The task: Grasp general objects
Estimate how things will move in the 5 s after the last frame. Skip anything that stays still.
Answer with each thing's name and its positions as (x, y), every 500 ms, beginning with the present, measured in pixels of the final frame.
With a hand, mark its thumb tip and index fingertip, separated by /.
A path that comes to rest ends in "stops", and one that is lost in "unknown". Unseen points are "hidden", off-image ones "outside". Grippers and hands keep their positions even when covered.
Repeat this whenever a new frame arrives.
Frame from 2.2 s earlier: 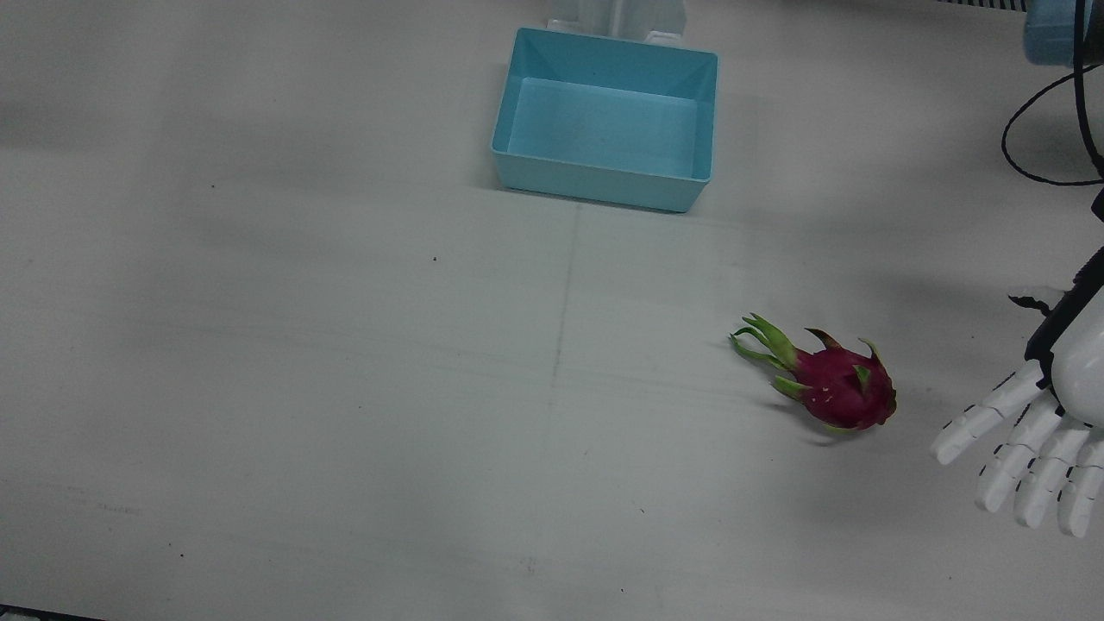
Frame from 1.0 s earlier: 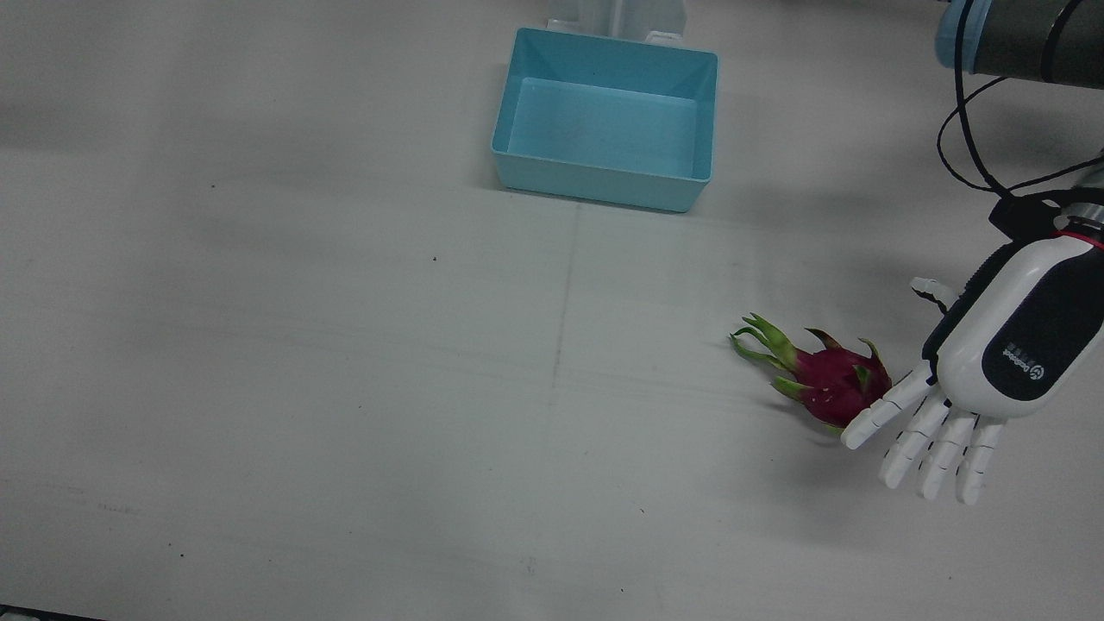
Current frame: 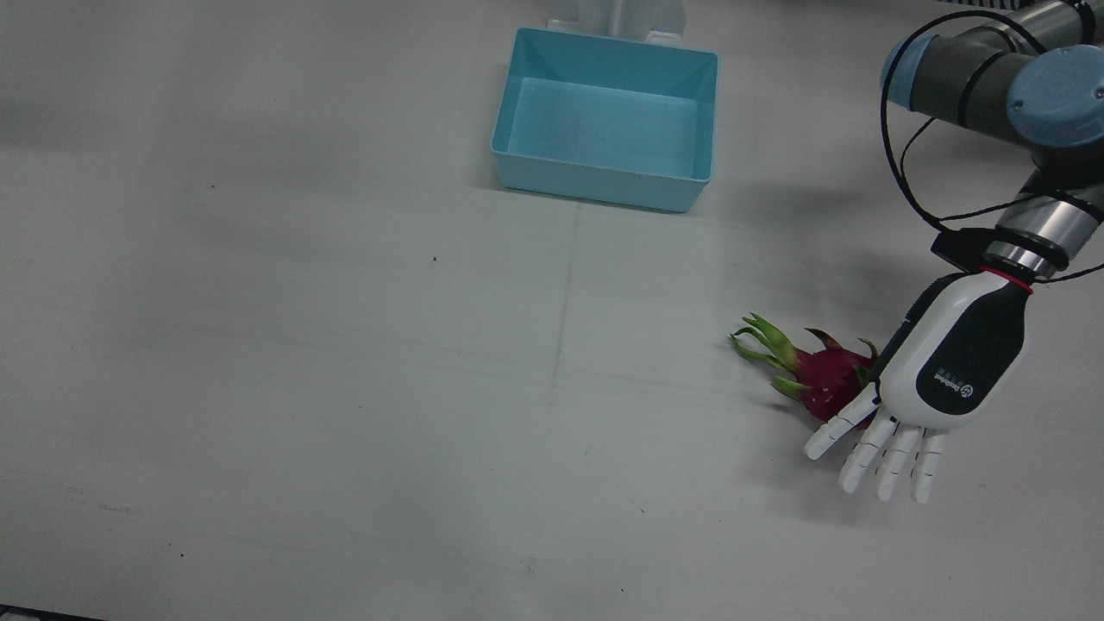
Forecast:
pink dragon fruit: (831, 381) (831, 381) (831, 381) (831, 381) (831, 381) (831, 381) (830, 381) (830, 380) (830, 374) (814, 364) (783, 350)
five-fingered robot hand: (880, 324)/(811, 452) (859, 323)/(791, 440) (860, 332)/(790, 447) (868, 345)/(795, 461) (872, 350)/(794, 467) (875, 351)/(792, 467) (875, 348)/(789, 458) (873, 343)/(790, 444) (868, 329)/(801, 410) (852, 314)/(792, 388) (825, 298)/(761, 377)

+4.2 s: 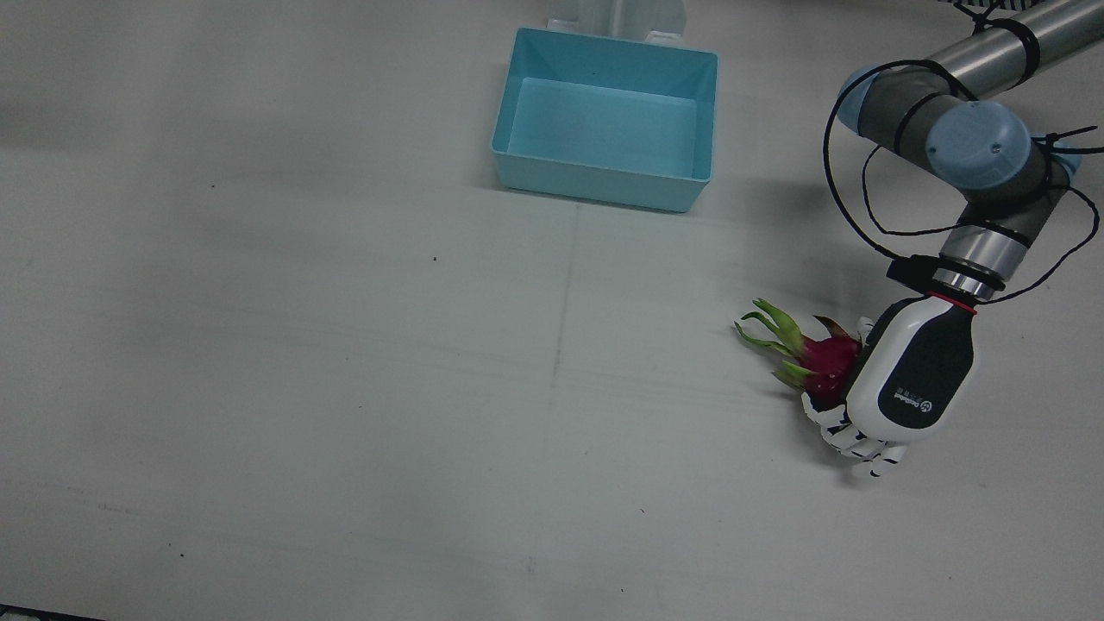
pink dragon fruit: (830, 371) (799, 357) (768, 343) (722, 307) (674, 245) (658, 169) (636, 102) (606, 43) (589, 33) (582, 73) (576, 112)
five-fingered robot hand: (866, 323)/(807, 393) (838, 306)/(776, 382) (811, 289)/(745, 371) (773, 256)/(695, 339) (732, 204)/(638, 279) (713, 151)/(615, 204) (688, 96)/(587, 134) (657, 39)/(553, 71) (631, 10)/(524, 46) (609, 10)/(498, 58) (586, 10)/(473, 71)

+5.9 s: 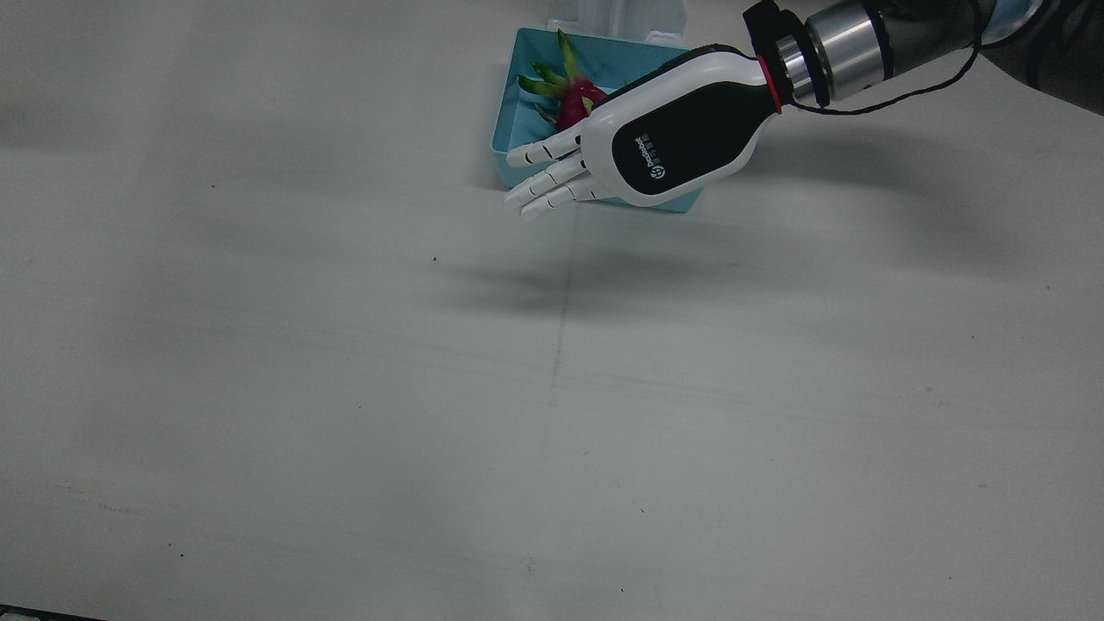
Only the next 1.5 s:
five-fingered robot hand: (618, 98)/(509, 159) (731, 169)/(634, 295) (845, 240)/(760, 432) (902, 276)/(823, 500)

